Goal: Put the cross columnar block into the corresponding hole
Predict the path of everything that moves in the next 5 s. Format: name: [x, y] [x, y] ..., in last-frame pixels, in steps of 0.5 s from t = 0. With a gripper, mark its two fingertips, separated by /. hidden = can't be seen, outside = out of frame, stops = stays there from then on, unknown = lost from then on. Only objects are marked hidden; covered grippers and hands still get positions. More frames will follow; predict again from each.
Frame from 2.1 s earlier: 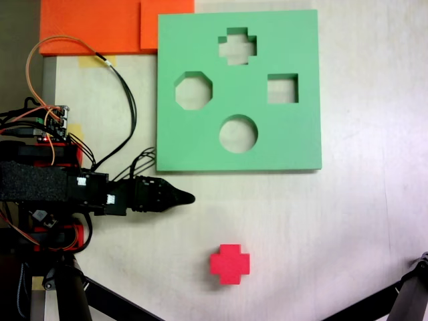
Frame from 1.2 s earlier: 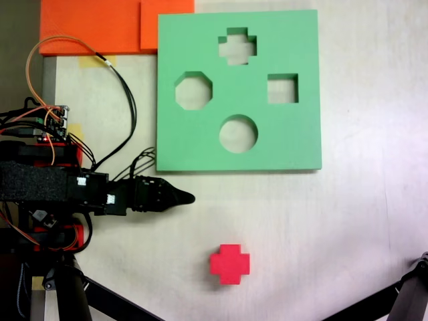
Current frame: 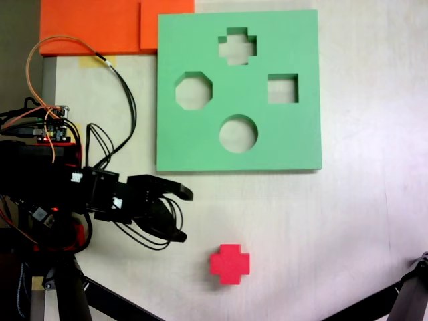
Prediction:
red cross-shaped block: [230, 264] [230, 264] [230, 264] [230, 264] [233, 263] [234, 253] [221, 203] [216, 113] [237, 47] [235, 35] [233, 34]
gripper: [195, 225]/[171, 201] [230, 258]/[180, 208] [241, 272]/[192, 220] [249, 278]/[202, 226] [246, 274]/[205, 228] [237, 259]/[205, 225] [230, 214]/[191, 187] [232, 116]/[187, 107] [259, 40]/[215, 40] [252, 34]/[208, 36] [252, 32]/[209, 34]

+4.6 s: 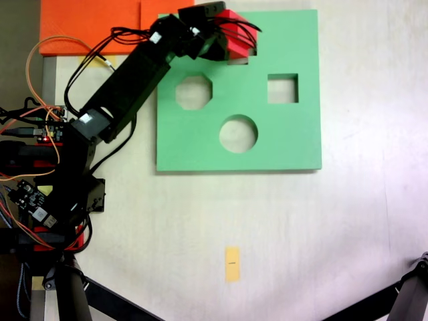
red cross-shaped block: [234, 34] [233, 34] [232, 36] [232, 41] [233, 40] [235, 38] [235, 37] [235, 39] [234, 40] [232, 41] [231, 42]
gripper: [251, 35]/[208, 37] [252, 32]/[209, 34] [248, 37]/[205, 38] [243, 43]/[199, 45] [247, 41]/[204, 43] [252, 41]/[209, 42] [256, 43]/[214, 43] [255, 43]/[212, 43] [253, 44]/[210, 42] [252, 44]/[208, 44] [244, 45]/[200, 46]

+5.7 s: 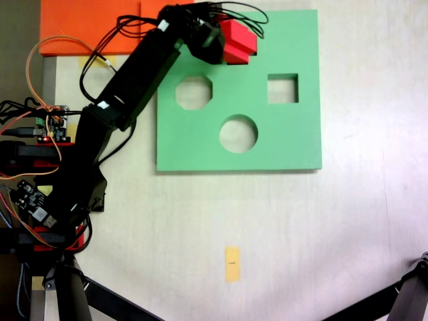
red cross-shaped block: [233, 41] [236, 40] [240, 38] [235, 39] [220, 42] [217, 42] [225, 40] [234, 38] [226, 44] [218, 48] [231, 44]
gripper: [247, 49]/[204, 48] [258, 51]/[215, 49] [265, 55]/[222, 51] [265, 48]/[221, 45] [242, 42]/[196, 42] [242, 51]/[198, 50] [256, 52]/[212, 52] [267, 51]/[223, 51] [266, 45]/[222, 46] [252, 52]/[206, 52] [263, 46]/[218, 47]

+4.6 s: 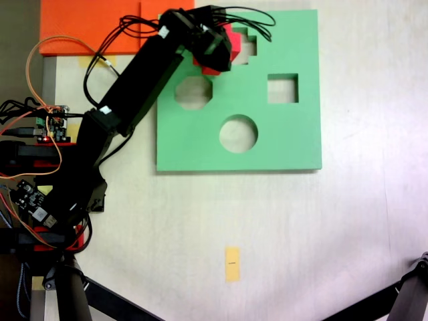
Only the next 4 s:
red cross-shaped block: [217, 49] [234, 43] [243, 40] [237, 38] [236, 40] [236, 43] [235, 40] stops
gripper: [252, 53]/[207, 53] [266, 43]/[221, 45] [274, 38]/[230, 42] [268, 34]/[224, 37] [263, 41]/[220, 43] [274, 47]/[203, 49] [277, 57]/[197, 73] [284, 172]/[226, 165] [205, 186]/[176, 188]

